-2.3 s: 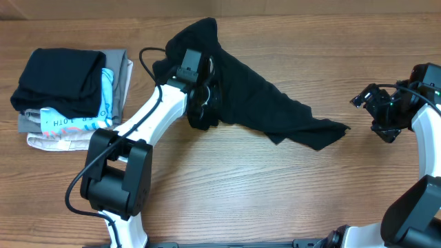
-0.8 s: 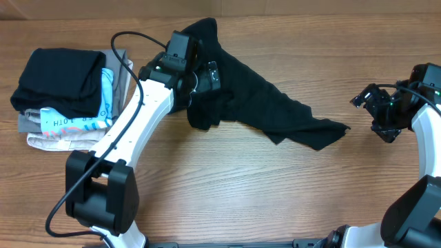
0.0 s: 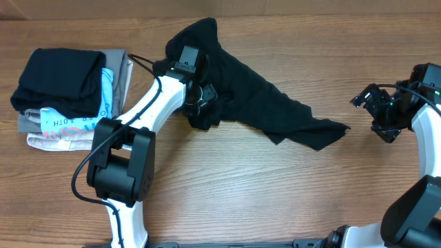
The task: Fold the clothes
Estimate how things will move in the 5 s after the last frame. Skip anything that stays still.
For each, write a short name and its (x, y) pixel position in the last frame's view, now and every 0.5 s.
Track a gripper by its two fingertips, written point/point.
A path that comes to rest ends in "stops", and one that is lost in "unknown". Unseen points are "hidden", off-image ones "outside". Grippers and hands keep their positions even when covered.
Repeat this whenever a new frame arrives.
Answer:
black polo shirt: (236, 90) (236, 90) (236, 90) (236, 90) (237, 90) (237, 90) (237, 90) (237, 90) (237, 90) (237, 90) (252, 85)
robot's left gripper: (196, 108)/(212, 97) (201, 104)/(208, 99) (206, 104)/(206, 104) (203, 93)/(204, 93) (202, 93)/(205, 93) (202, 93)/(205, 92) (202, 93)/(205, 93) (201, 94)/(204, 93) (200, 94)/(203, 93) (201, 94)/(201, 94) (175, 64)/(175, 64)
robot's right gripper: (351, 102)/(372, 127) (351, 102)/(372, 127) (351, 102)/(372, 127) (351, 102)/(372, 126) (346, 116)/(366, 139) (334, 117)/(346, 140) (328, 117)/(334, 136) (329, 120)/(333, 132) (331, 119)/(335, 130) (334, 122)/(334, 123) (359, 91)/(359, 91)

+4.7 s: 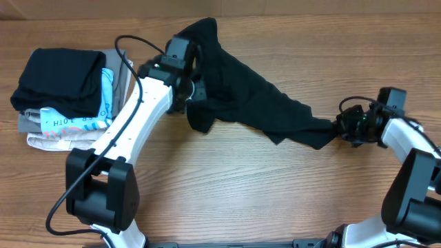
black polo shirt: (237, 90) (262, 81) (231, 103) (232, 122) (234, 141) (246, 144) (271, 127) (277, 119) (280, 115) stops
robot's left gripper: (195, 95)/(195, 95) (158, 48)/(158, 48) (96, 52)/(96, 52) (43, 115)/(43, 115) (42, 132)/(42, 132) (132, 52)/(133, 52) (185, 41)/(185, 41) (203, 37)/(203, 37) (207, 22)/(217, 20) (189, 32)/(211, 30) (164, 46)/(183, 44)
robot's right gripper: (334, 124)/(334, 124) (379, 72)/(379, 73) (428, 59)/(428, 59) outside outside (419, 97)/(419, 97) (379, 80)/(379, 80) (367, 68)/(367, 68) (367, 49)/(378, 58) (364, 51)/(388, 68) (383, 66)/(409, 92)

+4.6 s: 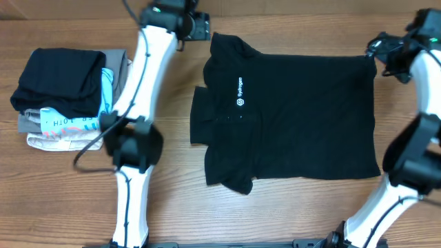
black polo shirt: (282, 114) (282, 114) (282, 114) (282, 114) (282, 114) (280, 114) (273, 112) (265, 110) stops
robot's left gripper: (181, 30)/(204, 27) (166, 55)/(184, 53) (202, 56)/(202, 56) (210, 103)/(210, 103) (210, 100)/(210, 100) (205, 93)/(205, 93) (194, 96)/(194, 96) (159, 84)/(159, 84) (151, 57)/(151, 57) (162, 67)/(162, 67) (174, 88)/(174, 88)
robot's right gripper: (372, 50)/(396, 70) (381, 74)/(407, 100) (383, 81)/(410, 109) (384, 81)/(410, 109) (384, 81)/(410, 109) (384, 81)/(410, 109) (384, 81)/(410, 109) (384, 81)/(410, 109) (384, 81)/(410, 109) (384, 81)/(410, 109) (373, 93)/(395, 118)

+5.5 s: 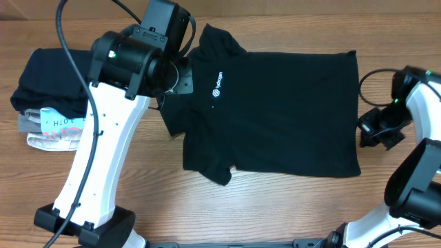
robot's left gripper: (174, 83)/(175, 83) (184, 99)/(184, 99) (182, 111)/(182, 111) (183, 115)/(183, 115) (183, 119)/(183, 119) (187, 162)/(190, 161) (183, 163)/(199, 163) (179, 163)/(192, 162) (179, 162)/(193, 162) (187, 164)/(188, 164) (192, 160)/(192, 160)
robot's right gripper: (361, 146)/(361, 146) (347, 150)/(347, 150) (351, 163)/(351, 163) (364, 159)/(364, 159) (372, 156)/(373, 156) (367, 131)/(382, 160) (369, 127)/(383, 156) (372, 122)/(385, 151) stops

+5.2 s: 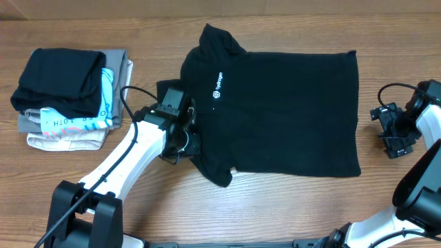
robot's left gripper: (195, 150)/(195, 150) (203, 132)/(203, 132) (202, 117)/(214, 115) (183, 125)/(201, 123) (188, 150)/(202, 148) (206, 150)/(206, 150) (211, 133)/(211, 133) (213, 123)/(216, 123) (224, 116)/(229, 115) (235, 115)/(241, 114) (214, 121)/(223, 120)

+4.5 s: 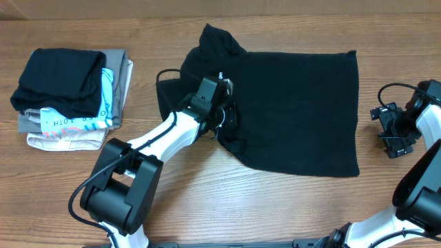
black polo shirt: (268, 106) (268, 106) (268, 106) (268, 106) (268, 106) (265, 109) (260, 115) (258, 117) stops
robot's left gripper: (235, 115)/(241, 114) (214, 121)/(223, 120) (204, 134)/(214, 135) (208, 127)/(221, 127) (213, 126)/(225, 126) (216, 130)/(218, 130) (196, 160)/(197, 160) (183, 176)/(191, 176) (181, 173)/(192, 172) (185, 171)/(188, 171) (182, 181)/(182, 181)

